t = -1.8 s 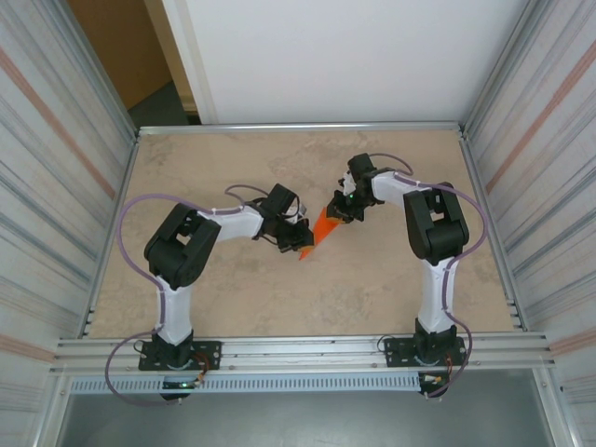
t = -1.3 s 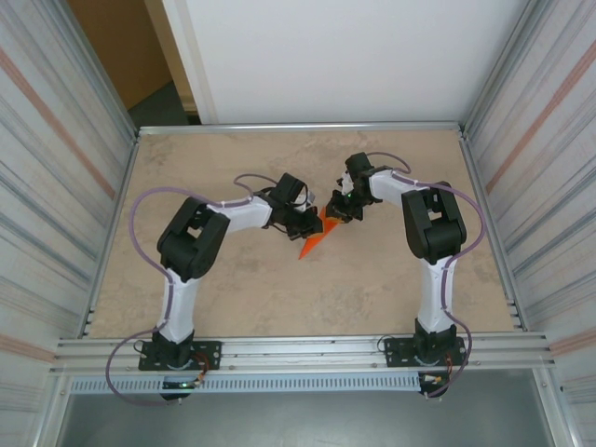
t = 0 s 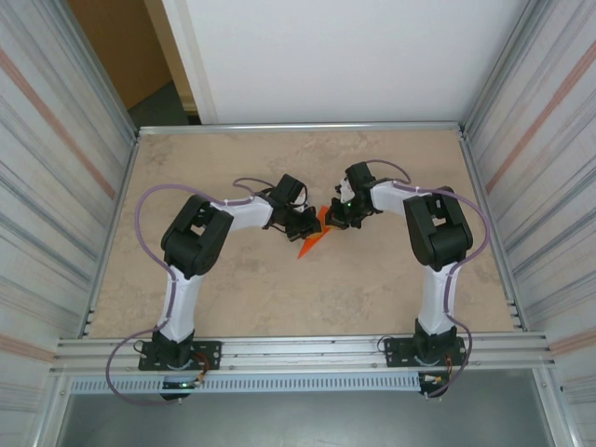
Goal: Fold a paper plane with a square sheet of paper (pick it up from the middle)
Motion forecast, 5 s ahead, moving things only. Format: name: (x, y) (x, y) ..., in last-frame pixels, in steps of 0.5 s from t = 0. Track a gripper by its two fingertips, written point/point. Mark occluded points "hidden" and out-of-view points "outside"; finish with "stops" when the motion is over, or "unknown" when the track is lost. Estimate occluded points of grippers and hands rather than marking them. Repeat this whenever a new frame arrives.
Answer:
orange paper plane: (321, 227) (321, 226) (321, 226) (321, 226) (321, 226) (321, 226) (321, 226) (320, 226) (303, 223) (284, 222) (294, 228)
robot's left gripper: (320, 234)/(320, 234) (319, 235)/(319, 235) (314, 221)/(320, 218) (249, 219)/(270, 207) (227, 237)/(252, 223) (228, 236)/(254, 223) (230, 235)/(256, 222) (231, 234)/(256, 221) (219, 230)/(241, 212) (231, 231)/(251, 215) (269, 242)/(284, 232)
robot's right gripper: (326, 225)/(327, 225) (342, 209)/(343, 209) (353, 194)/(359, 198) (323, 220)/(343, 226) (312, 220)/(334, 226) (321, 226)/(337, 231) (326, 227)/(338, 231) (329, 226)/(332, 227) (315, 209)/(315, 209) (297, 222)/(297, 222) (312, 229)/(312, 229)

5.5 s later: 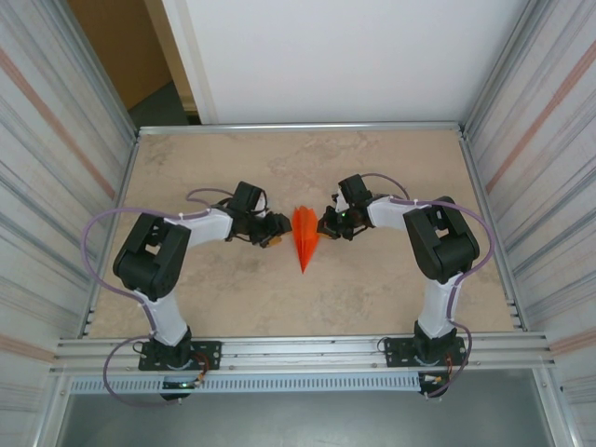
robot's left gripper: (282, 239)/(292, 232) (282, 233)/(291, 227) (291, 229)/(297, 225) (291, 226)/(291, 226) (281, 229)/(281, 229) (281, 233)/(283, 232) (279, 238)/(283, 236) (290, 235)/(299, 231) (296, 247)/(309, 242) (296, 251)/(310, 247) (293, 243)/(308, 238)
robot's right gripper: (318, 232)/(318, 232) (318, 232)/(318, 232) (318, 232)/(318, 232) (322, 222)/(322, 222) (325, 221)/(325, 221) (322, 228)/(323, 229) (322, 231)/(322, 231) stops

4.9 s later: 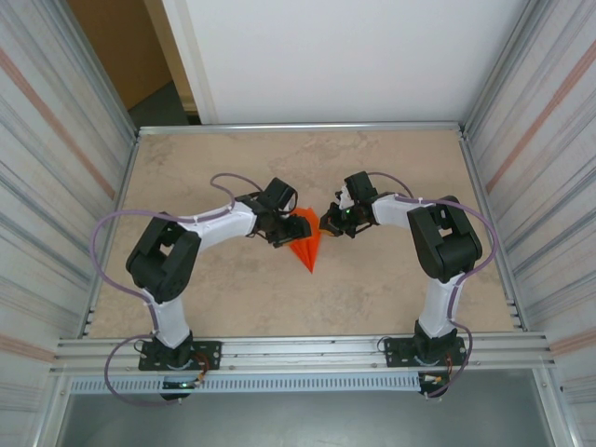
orange paper plane: (303, 235) (303, 235) (304, 236) (295, 225) (286, 215) (281, 208) (280, 208) (279, 207) (279, 203) stops
robot's left gripper: (293, 242)/(308, 237) (301, 250)/(315, 246) (303, 250)/(313, 247) (303, 250)/(309, 248) (295, 241)/(297, 241) (279, 216)/(280, 216) (274, 219)/(281, 219) (272, 219)/(282, 219) (272, 215)/(284, 214) (273, 212)/(286, 211) (251, 196)/(273, 191)
robot's right gripper: (319, 229)/(319, 229) (319, 229)/(319, 229) (316, 227)/(316, 227) (313, 226)/(315, 228) (331, 217)/(341, 225) (337, 213)/(349, 221) (338, 213)/(350, 221) (338, 214)/(350, 222) (339, 213)/(350, 222) (339, 214)/(352, 223) (363, 192)/(388, 202)

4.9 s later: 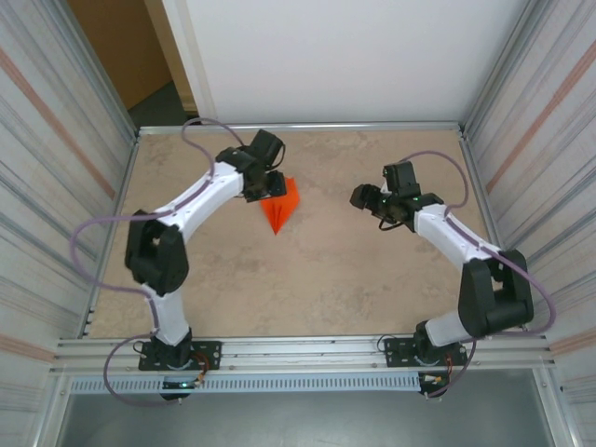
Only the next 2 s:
robot's left gripper: (261, 195)/(279, 191) (189, 215)/(222, 205) (154, 226)/(187, 216) (172, 213)/(204, 211) (182, 211)/(213, 212)
robot's right gripper: (356, 199)/(376, 208) (415, 188)/(447, 203) (422, 206)/(454, 217) (411, 203)/(442, 211) (402, 206)/(433, 211)

